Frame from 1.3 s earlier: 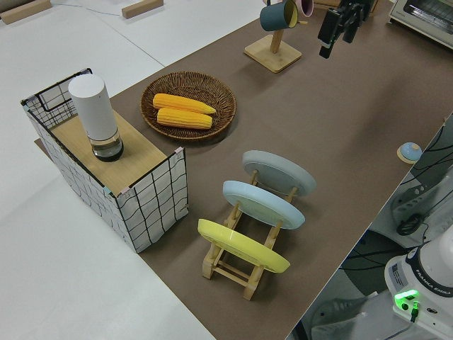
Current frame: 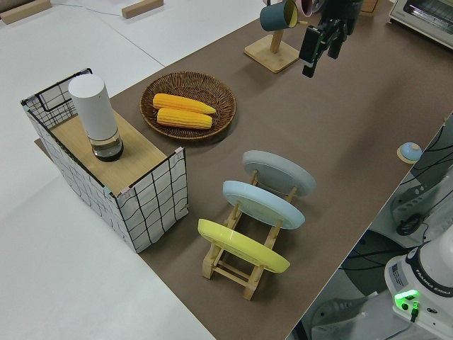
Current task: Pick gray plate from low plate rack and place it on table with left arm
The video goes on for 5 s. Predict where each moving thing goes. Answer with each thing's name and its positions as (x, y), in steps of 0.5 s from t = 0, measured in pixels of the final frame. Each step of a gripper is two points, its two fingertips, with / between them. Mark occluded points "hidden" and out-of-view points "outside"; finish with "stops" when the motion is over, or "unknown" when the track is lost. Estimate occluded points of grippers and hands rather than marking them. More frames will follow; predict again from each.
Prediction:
gray plate: (279, 174) (279, 174) (279, 174) (279, 174) (280, 172) (282, 165) (286, 150) (291, 136) (301, 118) (320, 96) (339, 73)
black robot gripper: (308, 76)/(333, 57) (297, 106)/(320, 84) (283, 141)/(305, 117) (272, 166)/(294, 142) (271, 173)/(287, 155) (275, 168)/(281, 160) (280, 151)/(286, 144) (285, 135)/(290, 128) (295, 116)/(300, 110) (311, 96)/(317, 91) (328, 75)/(334, 72)

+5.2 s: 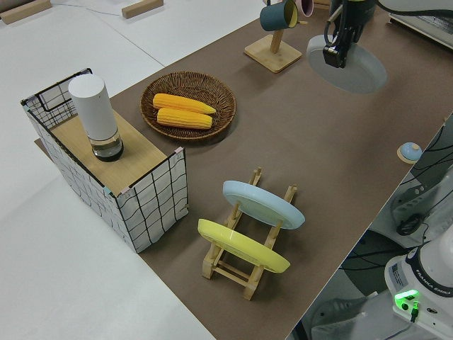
gray plate: (347, 64) (345, 76) (343, 88) (340, 99) (332, 107) (326, 114) (322, 119) (319, 124) (315, 132) (311, 138) (311, 138)
black robot gripper: (334, 67)/(340, 64) (332, 79)/(338, 76) (330, 92)/(336, 89) (327, 104)/(333, 100) (320, 113)/(327, 109) (314, 121)/(321, 117) (310, 126)/(317, 122) (305, 130)/(314, 123) (299, 131)/(314, 116) (294, 127)/(315, 106) (295, 101)/(319, 81)

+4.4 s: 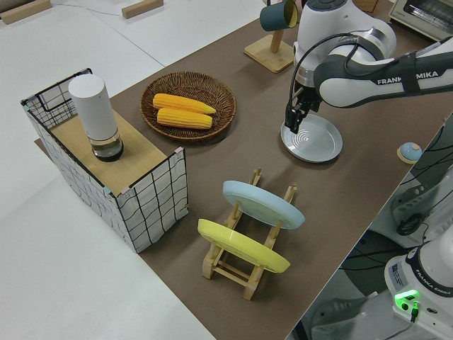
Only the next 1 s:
black robot gripper: (294, 132)/(314, 110) (295, 106)/(318, 86) (296, 79)/(322, 61)

